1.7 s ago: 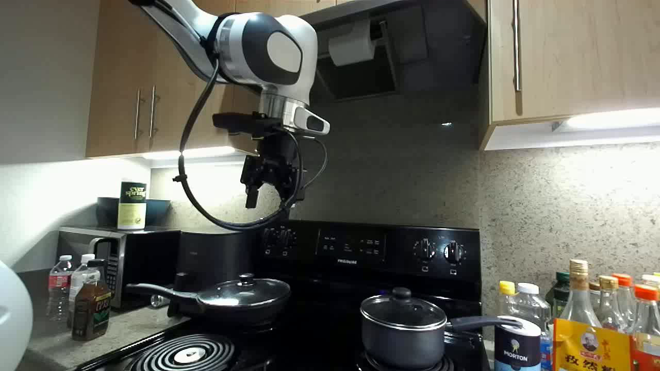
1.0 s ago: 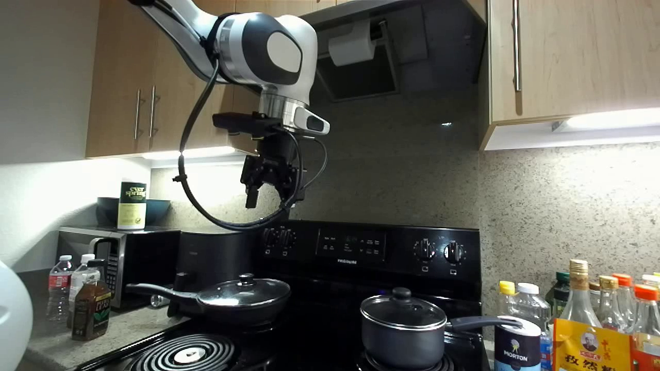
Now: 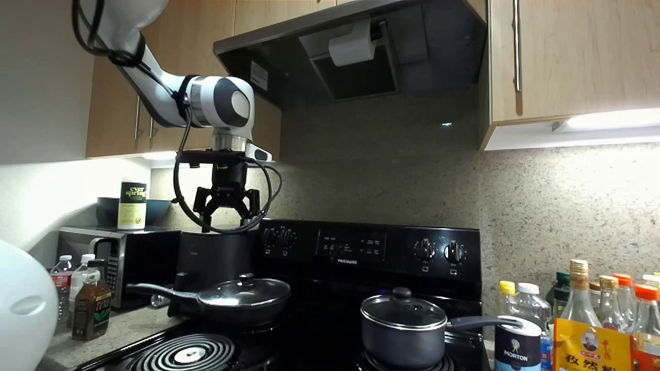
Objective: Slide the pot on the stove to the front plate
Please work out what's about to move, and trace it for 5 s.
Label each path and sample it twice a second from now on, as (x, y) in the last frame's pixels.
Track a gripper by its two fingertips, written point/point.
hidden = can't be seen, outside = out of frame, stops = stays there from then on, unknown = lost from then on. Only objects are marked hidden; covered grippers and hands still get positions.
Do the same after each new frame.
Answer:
gripper: (243, 235)/(209, 233) (238, 239)/(204, 237) (211, 263)/(180, 260) (211, 262)/(181, 259) (249, 257)/(224, 255) (282, 250)/(259, 250) (291, 252)/(269, 250) (347, 256)/(330, 254) (352, 260)/(337, 257) (357, 264)/(342, 260) (395, 269)/(380, 264)

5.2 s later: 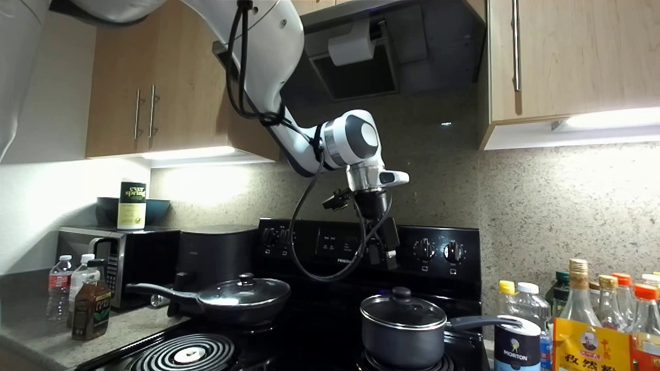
gripper: (393, 269)/(377, 264) (398, 268)/(382, 264) (443, 268)/(425, 264) (463, 270)/(444, 266) (458, 289)/(440, 283) (454, 305)/(442, 298) (453, 311)/(442, 306) (461, 318)/(449, 311) (469, 329)/(456, 320) (490, 328)/(476, 317) (486, 342)/(471, 328)

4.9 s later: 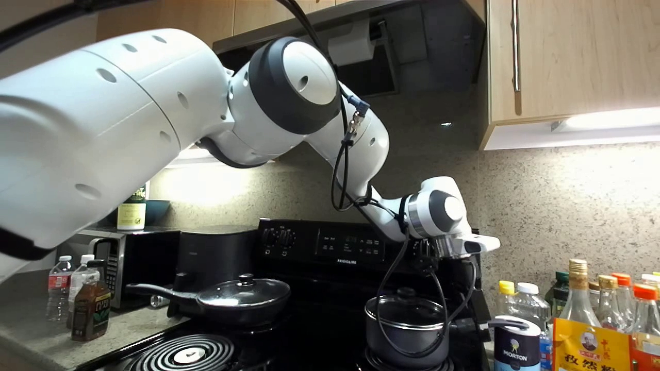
dark saucepan with glass lid: (414, 329) (413, 329) (407, 326) (401, 328) (395, 332) (392, 334) (386, 344) (382, 348) (373, 349) (369, 348) (370, 365)
gripper: (487, 340)/(473, 326) (480, 346)/(471, 338) (470, 337)/(468, 336) (464, 337)/(464, 337) (455, 356)/(455, 355) (453, 366)/(452, 365) outside outside outside outside outside

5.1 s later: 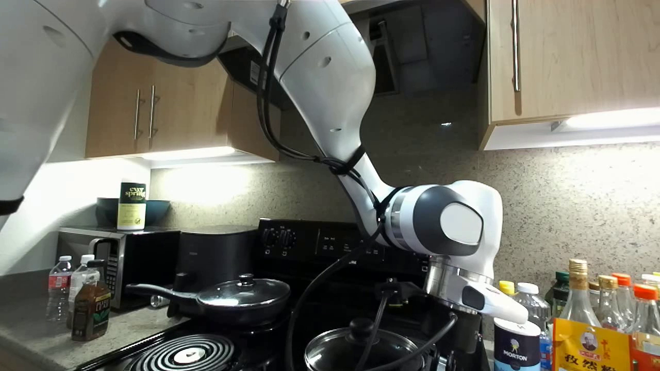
dark saucepan with glass lid: (370, 367) (380, 369) (391, 370) (389, 370) (382, 370) stops
gripper: outside outside outside outside outside/(451, 357) (430, 347)/(426, 325) (409, 310)/(395, 299) (399, 302)/(380, 297) (385, 298)/(366, 294) (355, 296)/(332, 293) (356, 296)/(334, 293)

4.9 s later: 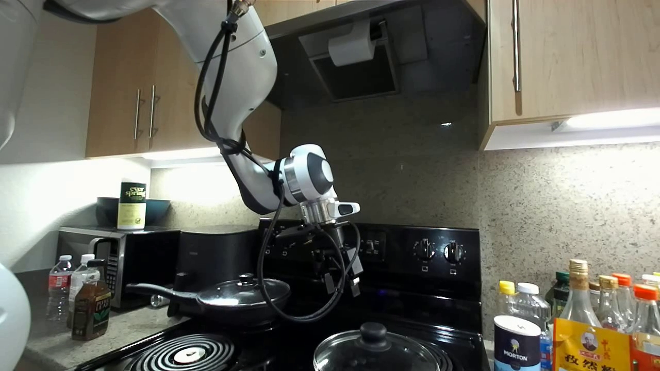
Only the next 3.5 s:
gripper: (356, 295)/(333, 292) (363, 314)/(339, 310) (366, 344)/(342, 334) (364, 349)/(344, 339) (364, 345)/(346, 334) (357, 350)/(341, 336) (358, 358)/(343, 342) (361, 360)/(346, 344)

